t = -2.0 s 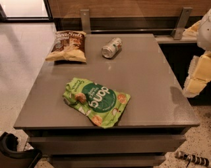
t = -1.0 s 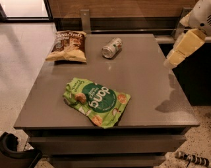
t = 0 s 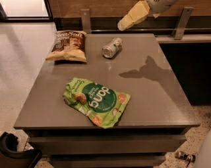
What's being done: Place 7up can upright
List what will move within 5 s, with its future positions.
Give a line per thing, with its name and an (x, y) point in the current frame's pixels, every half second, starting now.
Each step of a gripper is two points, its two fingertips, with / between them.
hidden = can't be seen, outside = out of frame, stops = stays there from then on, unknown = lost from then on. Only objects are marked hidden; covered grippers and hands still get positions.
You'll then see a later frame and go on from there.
robot gripper with yellow fingers: (120, 28)/(155, 17) (111, 26)/(148, 19) (108, 25)/(147, 21) (105, 27)/(148, 25) (103, 28)/(148, 28) (101, 28)/(144, 32) (100, 30)/(141, 37) (100, 31)/(139, 42) (102, 33)/(139, 48) (106, 33)/(140, 54) (108, 33)/(140, 55)

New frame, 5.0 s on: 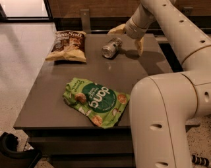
silver 7up can: (112, 48) (112, 48) (112, 48) (112, 48) (112, 48) (112, 48) (111, 48) (111, 47) (110, 47) (120, 44) (127, 41)
robot gripper with yellow fingers: (108, 33)/(140, 55) (106, 34)/(140, 53) (104, 35)/(140, 51) (98, 37)/(135, 50) (95, 39)/(132, 50) (101, 45)/(123, 51) (103, 47)/(119, 51) (103, 46)/(118, 51) (103, 46)/(118, 51) (111, 43)/(127, 47) (118, 41)/(133, 41)

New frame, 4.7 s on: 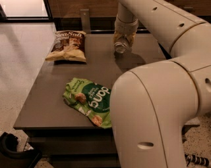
silver 7up can: (123, 43) (129, 39) (135, 36) (138, 30) (136, 26) (134, 27) (127, 30) (120, 32) (119, 33) (118, 34) (119, 37)
robot gripper with yellow fingers: (114, 42)/(131, 45) (120, 40)/(134, 39) (125, 38)/(138, 34) (128, 32)/(139, 26) (127, 28)/(136, 22) (124, 30)/(133, 24) (118, 35)/(127, 27) (113, 39)/(122, 28) (112, 41)/(121, 29) (112, 41)/(121, 30) (113, 44)/(121, 32)

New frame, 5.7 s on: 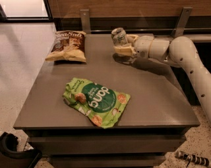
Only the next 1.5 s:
silver 7up can: (120, 42) (120, 44) (122, 46) (122, 46)
robot gripper with yellow fingers: (114, 49)/(123, 38) (114, 51)/(122, 40) (115, 52)/(123, 42) (115, 52)/(123, 42)

